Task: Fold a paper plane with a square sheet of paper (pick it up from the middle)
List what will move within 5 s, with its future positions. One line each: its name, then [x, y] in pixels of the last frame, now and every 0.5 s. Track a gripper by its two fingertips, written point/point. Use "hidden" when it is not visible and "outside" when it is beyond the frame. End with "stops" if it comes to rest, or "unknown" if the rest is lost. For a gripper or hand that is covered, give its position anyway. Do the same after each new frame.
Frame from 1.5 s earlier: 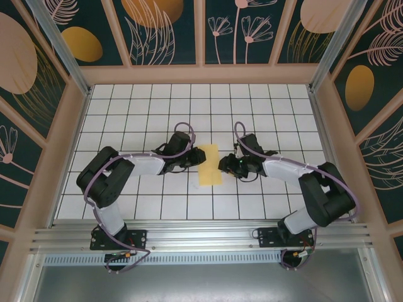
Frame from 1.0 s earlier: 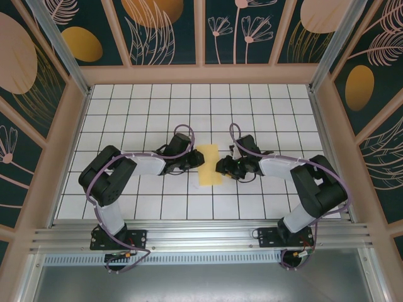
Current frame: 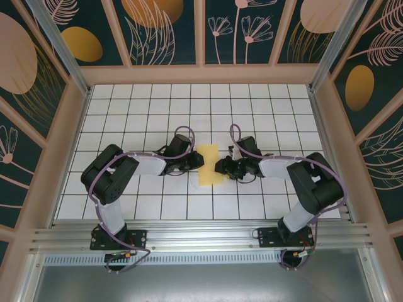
robot's left gripper: [200, 163]/[203, 162] [198, 163]/[204, 162] [208, 174]/[218, 178] [210, 177]/[222, 183] [212, 174]/[215, 176] [212, 175]/[212, 175] [209, 177]/[210, 177] [209, 177]/[209, 177] [204, 173]/[204, 174] [201, 173]/[201, 173] [201, 169]/[201, 169]
robot's right gripper: [215, 170]/[220, 173] [216, 164]/[218, 166] [216, 165]/[217, 165] [216, 165]/[217, 165] [217, 166]/[218, 167] [220, 158]/[223, 160] [214, 151]/[216, 151] [211, 158]/[212, 158] stops

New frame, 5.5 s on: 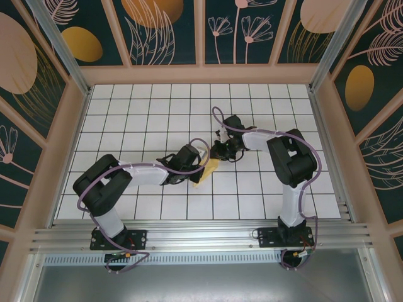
robot's right gripper: [211, 158]/[213, 158] [211, 158]/[213, 158] [211, 158]/[213, 158] [211, 156]/[214, 156] [215, 161]/[216, 161] [206, 168]/[207, 168] [207, 171]/[208, 171] [210, 163]/[211, 163] [213, 166]/[214, 166] [216, 163]/[217, 163] [215, 158]/[216, 159]

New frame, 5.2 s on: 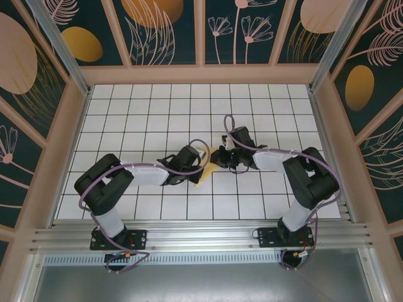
robot's left gripper: [199, 171]/[200, 171] [199, 171]/[199, 171] [194, 159]/[201, 161] [209, 172]/[211, 172] [207, 179]/[208, 179] [205, 180]/[207, 180] [205, 177]/[207, 177] [204, 180]/[205, 180] [199, 182]/[201, 182] [196, 182]/[197, 182] [186, 186]/[186, 186]
robot's right gripper: [210, 161]/[211, 161] [207, 170]/[208, 170] stops

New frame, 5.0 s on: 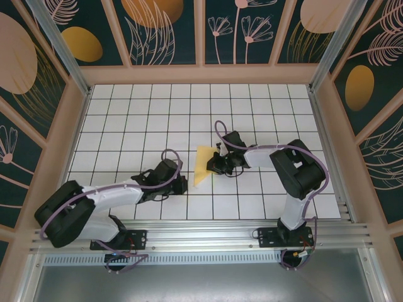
robot's left gripper: [186, 185]/[187, 185] [201, 171]/[202, 171] [200, 175]/[200, 175] [200, 173]/[201, 173] [200, 173]/[201, 173] [200, 173]/[200, 173] [200, 173]/[201, 173] [200, 173]/[201, 173] [201, 169]/[202, 169] [205, 176]/[206, 176] [199, 180]/[200, 179]
robot's right gripper: [208, 170]/[208, 170] [207, 169]/[209, 170] [210, 165]/[212, 166] [206, 171]/[208, 172] [208, 171]/[209, 171] [219, 162]/[220, 163] [219, 157]/[220, 158] [210, 160]/[211, 161] stops

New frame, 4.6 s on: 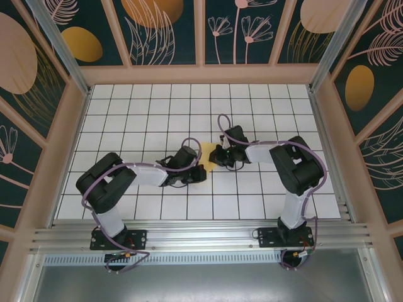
robot's left gripper: [205, 177]/[205, 177] [198, 180]/[199, 180] [199, 167]/[199, 167] [203, 170]/[203, 170] [203, 170]/[203, 170] [201, 171]/[202, 171] [203, 157]/[204, 157] [197, 164]/[198, 164] stops
robot's right gripper: [210, 161]/[211, 161] [210, 161]/[211, 161] [210, 160]/[211, 161] [210, 159]/[211, 160] [210, 164]/[212, 164] [224, 153]/[226, 155] [221, 157]/[227, 160] [216, 161]/[222, 164] [215, 161]/[221, 165] [211, 159]/[216, 162] [217, 156]/[223, 160]

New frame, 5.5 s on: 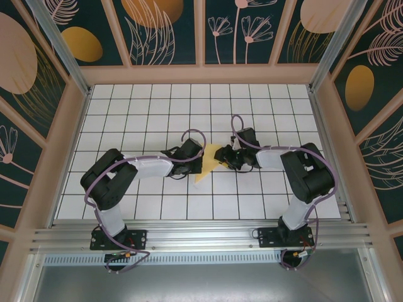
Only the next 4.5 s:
robot's left gripper: [197, 166]/[197, 166] [197, 166]/[197, 166] [197, 166]/[198, 166] [194, 164]/[199, 164] [201, 171]/[210, 173] [197, 171]/[206, 173] [197, 173]/[204, 175] [198, 172]/[202, 173] stops
robot's right gripper: [215, 158]/[220, 162] [215, 159]/[220, 163] [213, 158]/[217, 161] [211, 162]/[213, 163] [211, 162]/[212, 162] [210, 160]/[211, 161] [210, 159]/[211, 160] stops

